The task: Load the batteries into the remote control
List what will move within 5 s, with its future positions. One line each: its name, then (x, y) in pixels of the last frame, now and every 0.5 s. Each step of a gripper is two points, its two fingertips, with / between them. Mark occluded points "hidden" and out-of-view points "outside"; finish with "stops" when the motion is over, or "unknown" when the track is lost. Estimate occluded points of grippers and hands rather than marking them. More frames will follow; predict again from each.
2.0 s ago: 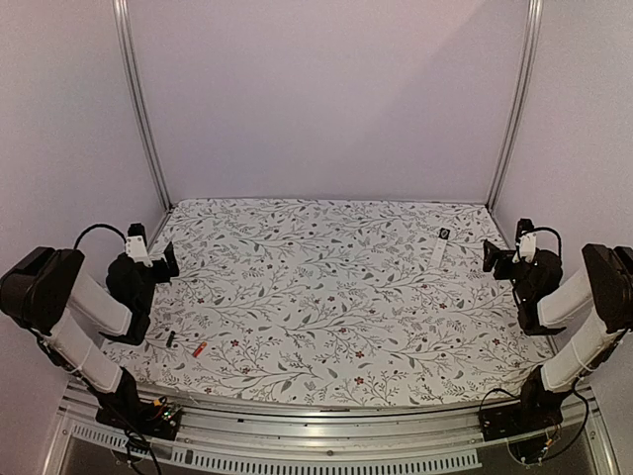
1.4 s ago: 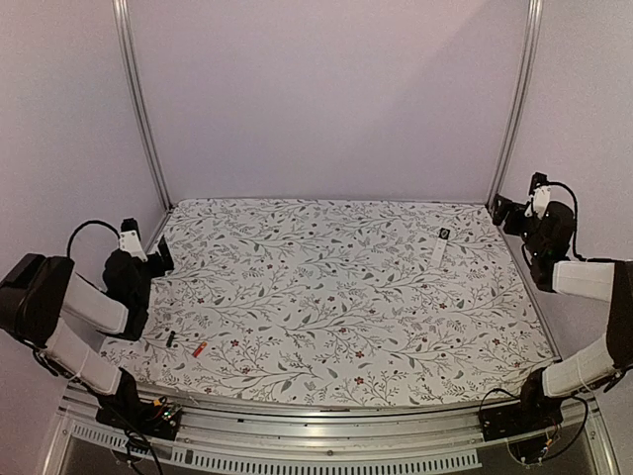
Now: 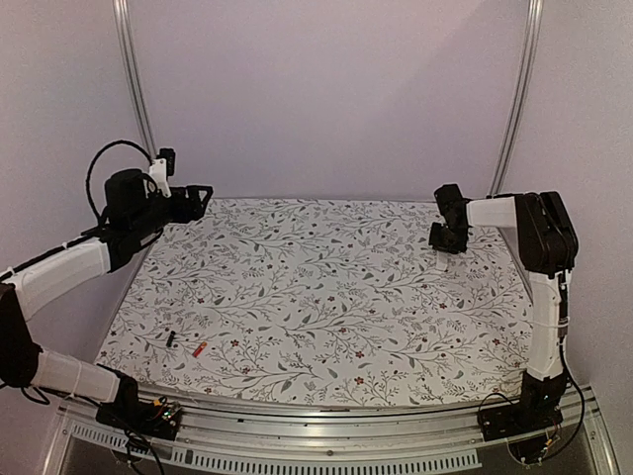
white remote control: (442, 251) (336, 211) (300, 224) (298, 227) (295, 216) (294, 211) (293, 212) (286, 215) (282, 215) (278, 210) (271, 191)
white battery cover: hidden (319, 209) (298, 226) (296, 229) (294, 217) (293, 212) (292, 213) (286, 215) (282, 215) (278, 210) (271, 191)
robot's left gripper: (187, 191)/(212, 190) (230, 190)/(242, 207) (266, 212)/(263, 240) (281, 205)/(281, 212) (277, 194)/(281, 197) (271, 191)/(276, 192) (270, 189)/(275, 191) (254, 181)/(269, 198) (264, 201)/(267, 215) (262, 191)/(265, 196) (254, 180)/(258, 181)
robot's right gripper: (438, 246)/(446, 247) (334, 203)/(339, 198) (290, 229)/(290, 220) (287, 234)/(285, 224) (292, 226)/(309, 191) (293, 221)/(311, 195) (293, 225)/(303, 209) (285, 231)/(289, 220) (284, 244)/(284, 232) (288, 248)/(299, 207) (285, 220)/(305, 186)

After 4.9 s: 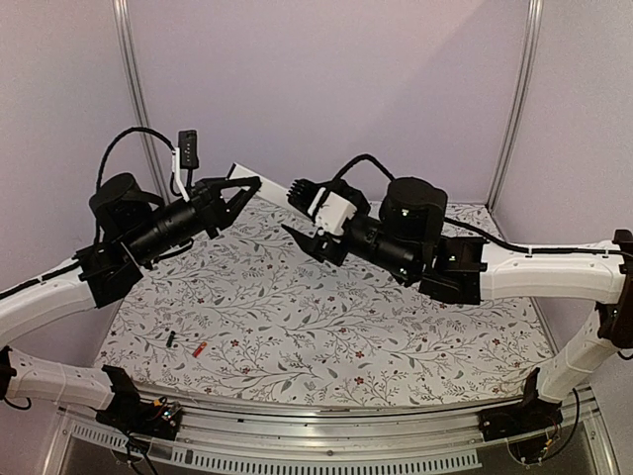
white remote control: (271, 191) (271, 191) (276, 173) (267, 202) (267, 207) (267, 207) (265, 187) (270, 190) (268, 184) (263, 183) (256, 179)
white battery cover: (271, 191) (271, 191) (277, 171) (268, 200) (268, 204) (268, 203) (267, 183) (272, 186) (269, 179) (265, 178) (259, 173)
robot's left gripper: (254, 180)/(258, 181) (254, 180)/(258, 181) (246, 199)/(260, 227) (269, 206)/(275, 229) (277, 211)/(280, 227) (280, 213)/(281, 223) (275, 188)/(276, 192) (284, 196)/(283, 199) (279, 185)/(279, 187) (273, 185)/(273, 186) (265, 180)/(265, 181)
robot's right gripper: (286, 224)/(307, 187) (290, 210)/(298, 197) (288, 206)/(292, 192) (287, 237)/(287, 223) (287, 240)/(286, 226) (288, 244)/(287, 230) (310, 259)/(315, 196) (292, 229)/(296, 199) (294, 210)/(299, 189) (302, 221)/(319, 169) (316, 208)/(323, 184)

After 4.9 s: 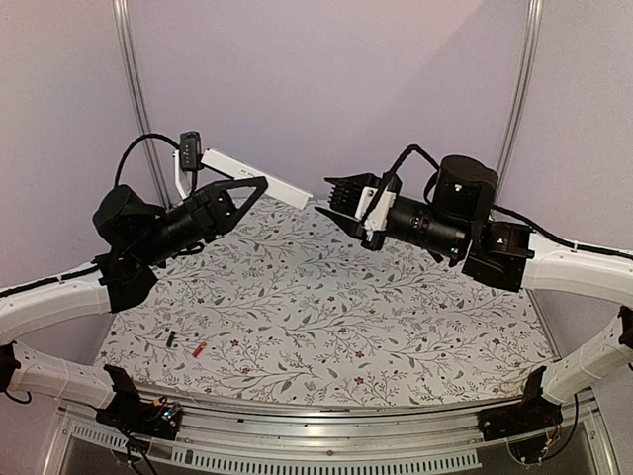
white remote control: (256, 179) (257, 180) (257, 182) (257, 183) (248, 196) (246, 198) (245, 201) (247, 210) (262, 233) (270, 245) (303, 238)
white battery cover: (259, 173) (260, 174) (260, 176) (261, 173) (313, 105) (345, 170) (377, 239) (400, 288) stops
robot's left gripper: (265, 179)/(264, 181) (266, 181)/(265, 182) (266, 184)/(266, 185) (266, 185)/(266, 186) (256, 197)/(258, 198) (237, 193)/(240, 194) (240, 196)/(243, 198) (258, 210)/(261, 215) (280, 243)/(280, 255) (286, 252)/(286, 264) (277, 226)/(289, 266)
robot's right gripper: (317, 208)/(325, 182) (311, 206)/(316, 191) (308, 200)/(311, 192) (310, 195)/(310, 195) (350, 135)/(350, 135) (413, 255)/(413, 255) (416, 292)/(427, 300) (374, 228)/(395, 221) (297, 272)/(301, 232) (290, 275)/(291, 257) (295, 264)/(298, 252)

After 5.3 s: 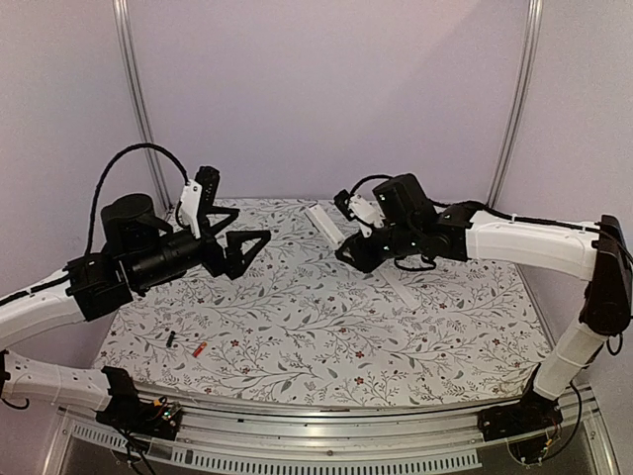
white remote control: (329, 232) (361, 295) (369, 304) stops
red and orange battery: (199, 349) (199, 349) (199, 349) (199, 349) (199, 349) (199, 349) (198, 349) (197, 348) hidden (288, 238) (310, 235)
robot's left gripper: (240, 214)/(270, 236) (196, 258)/(227, 269) (209, 274)/(240, 292) (212, 267)/(238, 296) (194, 324)/(212, 353) (196, 339)/(211, 361) (194, 346)/(204, 358) (199, 350)/(200, 351) (239, 285)/(240, 286) (292, 237)/(293, 238) (318, 231)/(318, 232)
robot's right gripper: (336, 256)/(344, 250) (369, 314)/(378, 309) (366, 321)/(388, 310) (360, 318)/(392, 299) (358, 315)/(391, 296) (362, 320)/(393, 300) (362, 319)/(393, 298) (362, 318)/(393, 297) (359, 300)/(390, 278) (340, 240)/(354, 213) (324, 252)/(327, 231)

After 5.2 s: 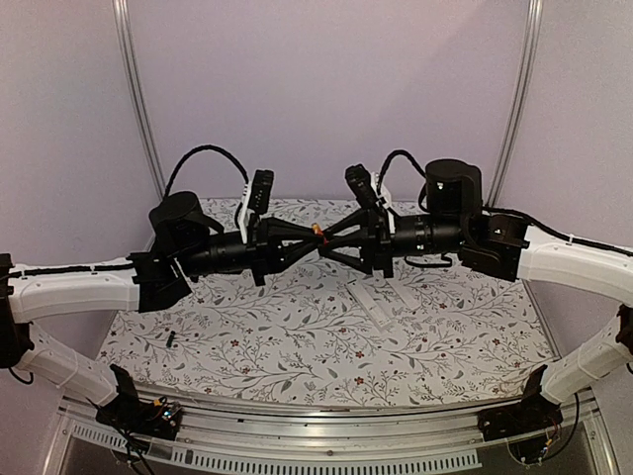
white remote control: (369, 304) (369, 304) (369, 304) (369, 304) (369, 304) (369, 304) (369, 304) (369, 304) (370, 309) (364, 332) (364, 332)
red and orange battery: (320, 234) (320, 233) (321, 232) (323, 230) (359, 232) (407, 246) (420, 239) (416, 232) (416, 235) (421, 236) (401, 251)
robot's left gripper: (322, 237)/(322, 239) (322, 236)/(322, 238) (325, 239)/(325, 240) (323, 228)/(331, 258) (303, 220)/(324, 253) (354, 253)/(352, 299) (369, 279)/(353, 313) (370, 286)/(356, 316) (361, 299)/(352, 319) (347, 325)/(342, 340) (320, 331)/(318, 347)
robot's right gripper: (319, 251)/(321, 238) (321, 250)/(321, 246) (321, 250)/(322, 243) (323, 245)/(323, 243) (356, 241)/(357, 240) (408, 260)/(409, 260) (419, 249)/(421, 248) (415, 244)/(417, 244) (417, 247)/(418, 246) (421, 247)/(423, 246) (414, 259)/(415, 258)

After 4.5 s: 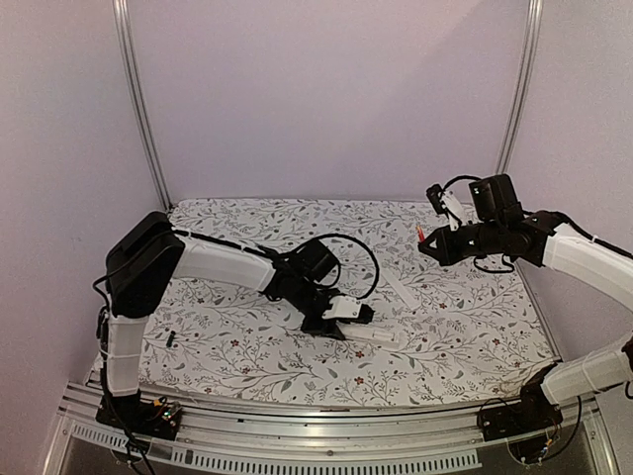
red and orange battery: (421, 236) (402, 251) (379, 268) (358, 278) (352, 274) (351, 259) (350, 241) (349, 234) (349, 233) (349, 235) (349, 240)
robot's left gripper: (347, 325)/(342, 340) (320, 331)/(318, 347) (322, 283)/(330, 314) (342, 270)/(346, 281) (351, 271)/(352, 273) (350, 264)/(350, 265) (333, 219)/(333, 221) (340, 227)/(340, 229) (340, 225)/(341, 227) (340, 225)/(340, 227) (339, 233)/(340, 237)
robot's right gripper: (421, 247)/(423, 246) (414, 259)/(415, 258) (380, 283)/(381, 282) (357, 288)/(358, 286) (355, 290)/(356, 288) (355, 286)/(361, 262) (374, 222)/(376, 198) (356, 224)/(356, 208) (355, 236)/(355, 228) (355, 238)/(355, 237) (357, 245)/(357, 243)

